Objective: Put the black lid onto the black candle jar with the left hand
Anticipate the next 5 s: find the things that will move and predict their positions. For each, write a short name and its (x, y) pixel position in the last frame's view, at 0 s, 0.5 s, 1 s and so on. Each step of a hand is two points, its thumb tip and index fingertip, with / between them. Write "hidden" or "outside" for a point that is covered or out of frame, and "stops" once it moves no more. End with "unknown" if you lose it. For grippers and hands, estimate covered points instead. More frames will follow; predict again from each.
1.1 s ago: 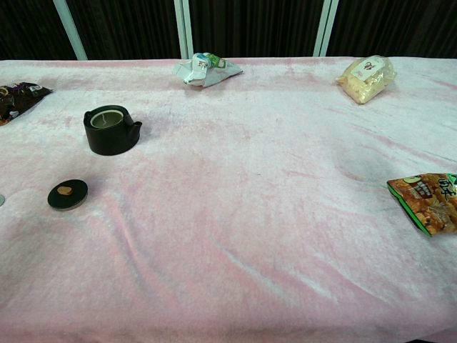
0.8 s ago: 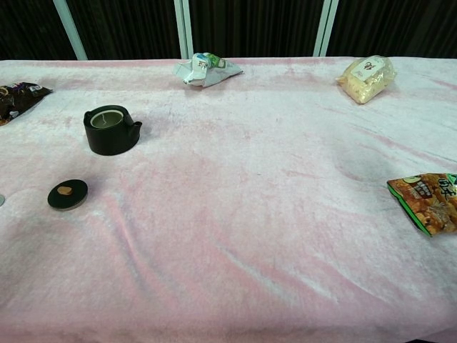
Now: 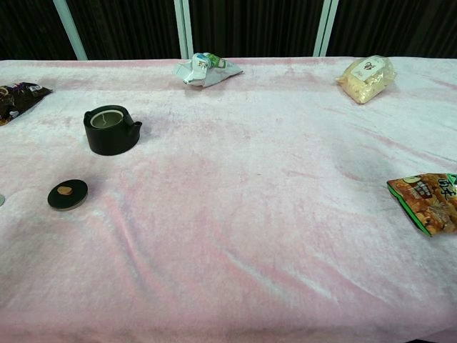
black round lid with wooden knob: (68, 194) (68, 194) (68, 194) (68, 194) (67, 195) (66, 195) (67, 195) (69, 194) (61, 168) (68, 116) (83, 99)
left robot hand: outside (0, 153)/(33, 124) (51, 189)/(76, 168) (56, 188)/(69, 175) (60, 192)/(70, 181) (59, 195)/(66, 185) (60, 194)/(67, 186) (62, 191)/(69, 184) (53, 165)/(59, 157) (60, 112)/(66, 105) (75, 96)/(81, 89)

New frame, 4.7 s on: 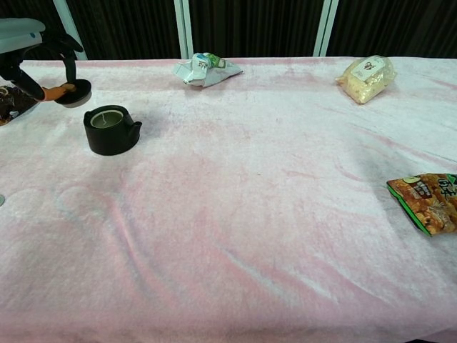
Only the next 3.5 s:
black round lid with wooden knob: (73, 94) (89, 103) (103, 110) (108, 114) stops
left robot hand: (65, 90)/(71, 83) (82, 99)/(87, 93) (98, 106)/(102, 100) (104, 110)/(107, 104) (100, 113)/(104, 107) (100, 107)/(105, 85) (99, 94)/(105, 47) outside

